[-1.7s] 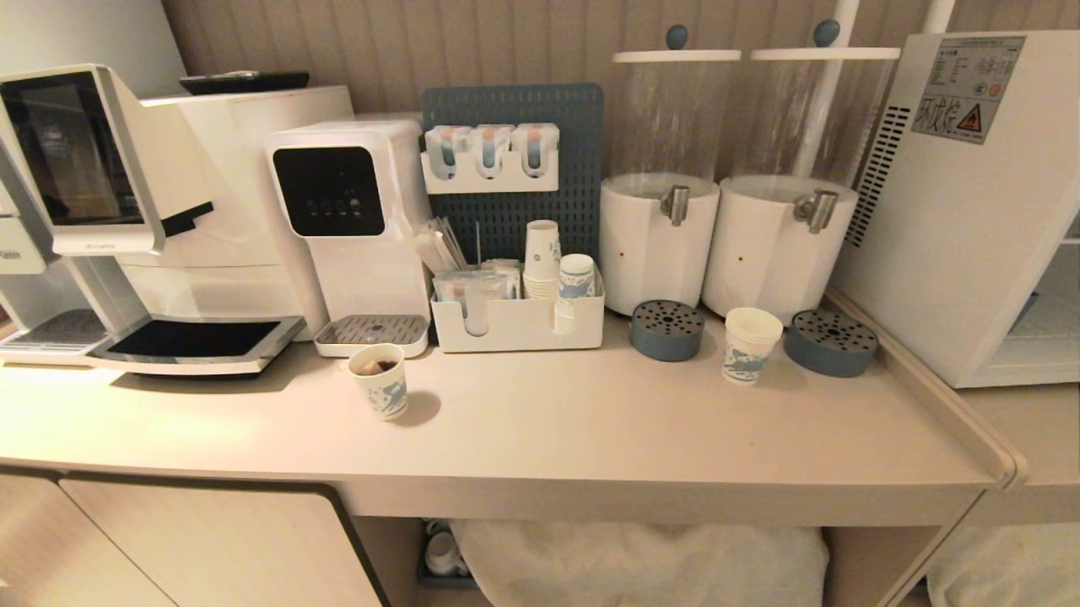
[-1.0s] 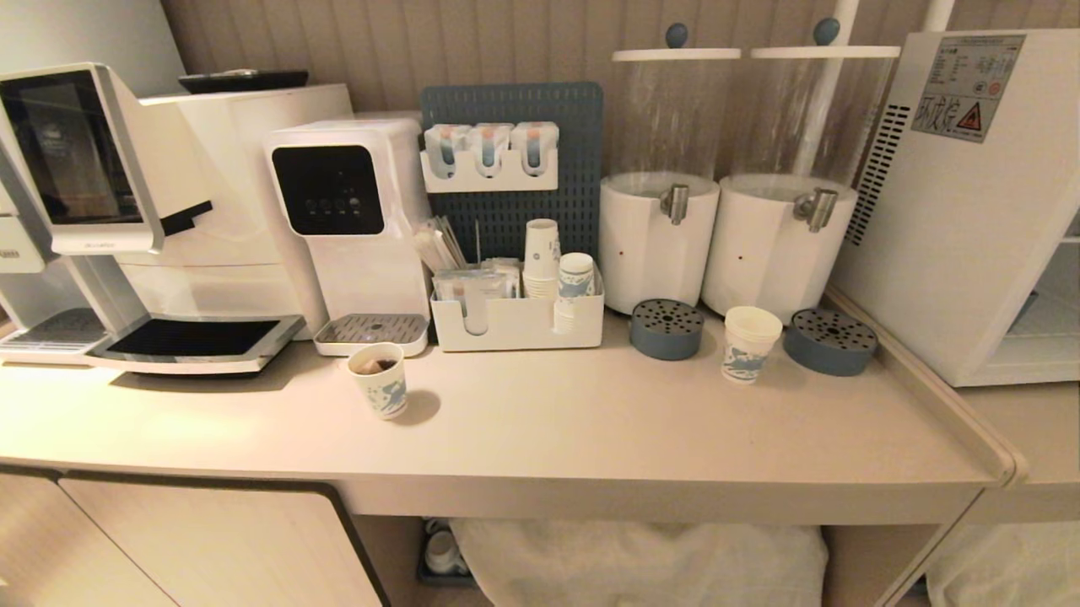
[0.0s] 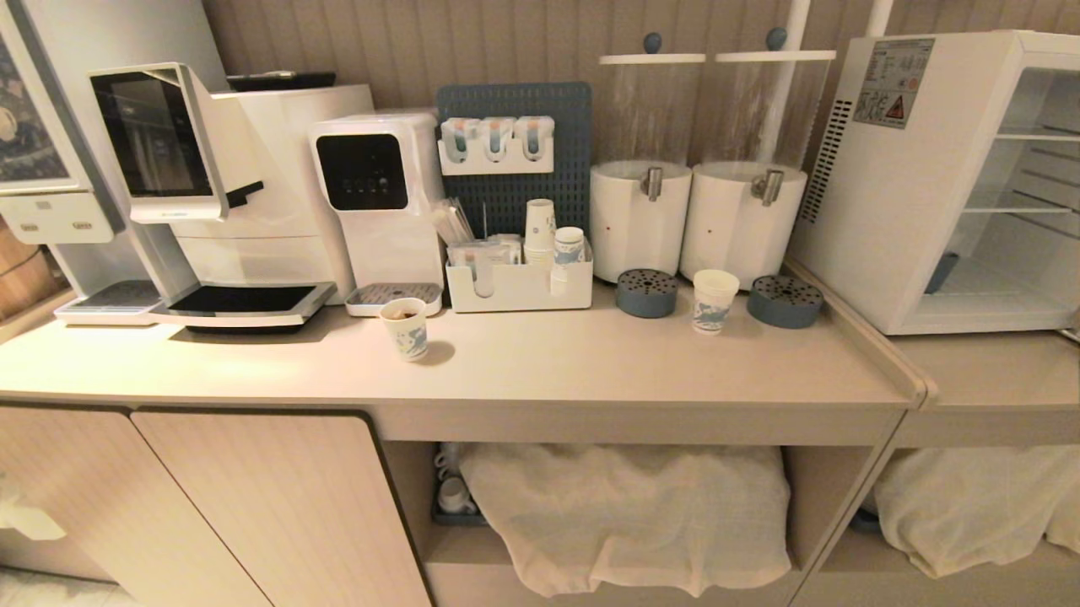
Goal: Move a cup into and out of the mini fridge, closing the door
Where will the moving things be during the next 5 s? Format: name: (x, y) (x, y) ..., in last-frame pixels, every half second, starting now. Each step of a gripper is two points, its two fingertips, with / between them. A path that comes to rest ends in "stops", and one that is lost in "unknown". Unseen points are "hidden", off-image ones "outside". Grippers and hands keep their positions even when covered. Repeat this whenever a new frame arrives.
white mini fridge door with glass window: (1075, 327) (1069, 320) (1054, 303) (1035, 274) (1016, 244) (992, 237) (965, 242) (935, 250) (890, 253) (845, 255) (830, 256)

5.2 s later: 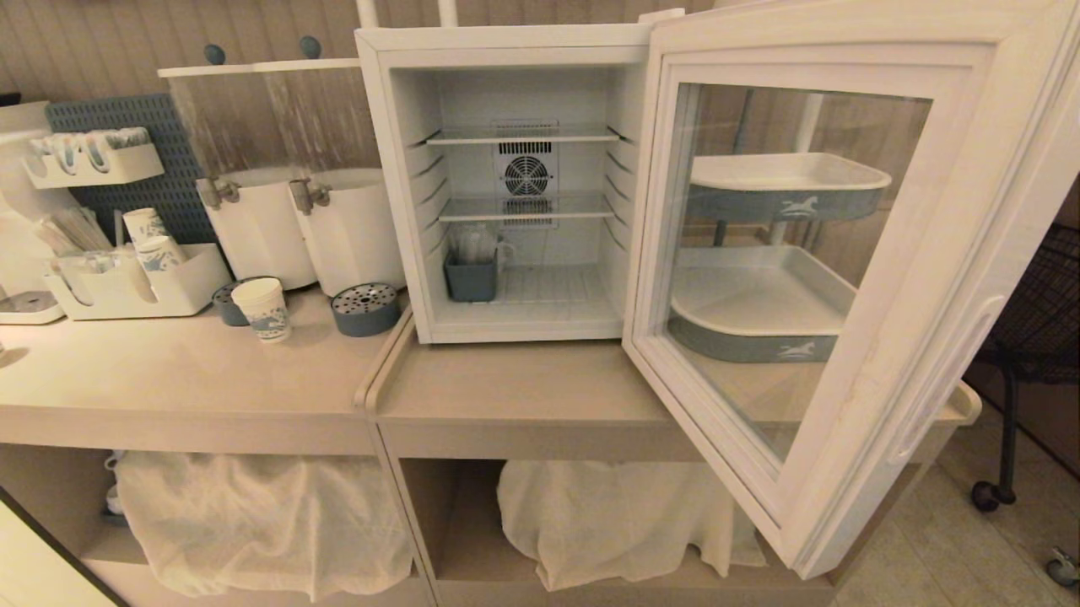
white mini fridge door with glass window: (830, 256) (831, 256) (832, 255) (824, 256) (804, 258) (801, 258) (801, 258) (800, 258) (800, 258) (776, 256) (659, 245)
robot's right gripper: outside outside (965, 282)/(967, 283) (909, 336)/(909, 336) (921, 355)/(920, 355) (825, 306)/(824, 307) (940, 326)/(939, 326) outside (971, 257)/(971, 258) (847, 284)/(847, 285) (736, 262)/(737, 263)

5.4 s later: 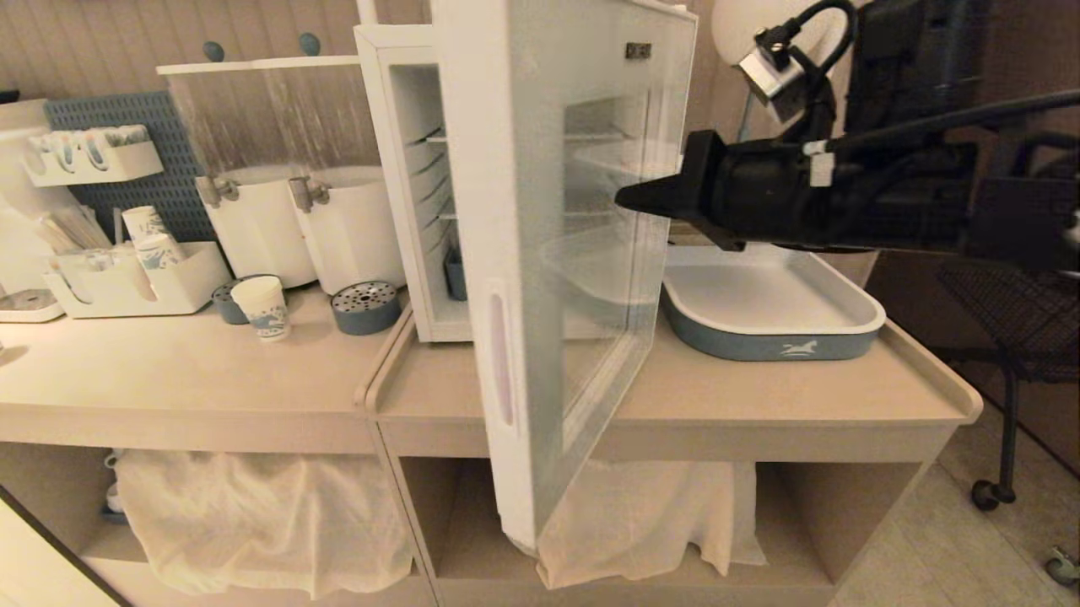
white mini fridge door with glass window: (565, 236) (547, 219) (529, 202) (521, 196) stops
robot's right gripper: (618, 216)/(620, 217) (581, 223)/(582, 223) (606, 224)/(607, 224) (609, 219)/(610, 219) (644, 232)/(646, 232) (910, 204)/(913, 203) outside outside outside outside outside

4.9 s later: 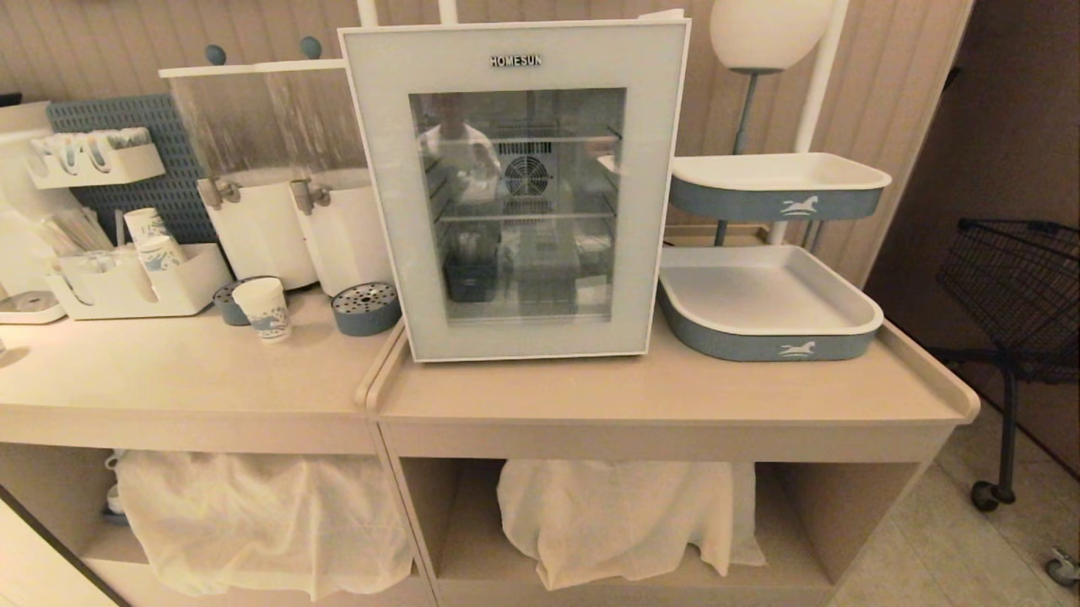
white mini fridge door with glass window: (521, 197) (519, 197) (517, 197) (557, 196) (629, 195) (702, 194) (771, 194) (835, 194) (885, 194) (934, 194) (974, 196)

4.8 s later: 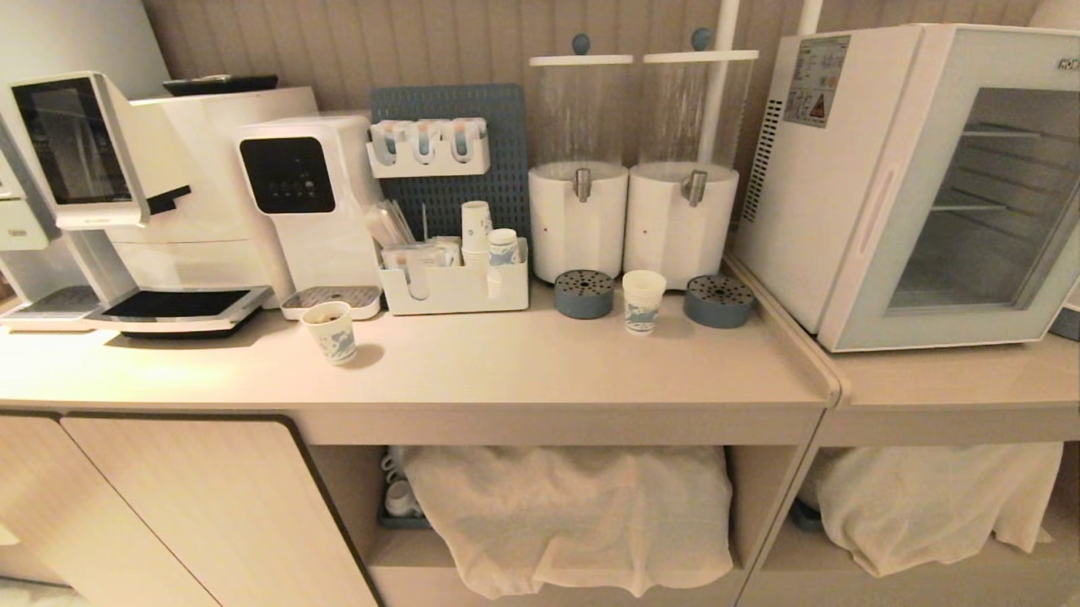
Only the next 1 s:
white mini fridge door with glass window: (964, 194) (978, 196) (985, 197)

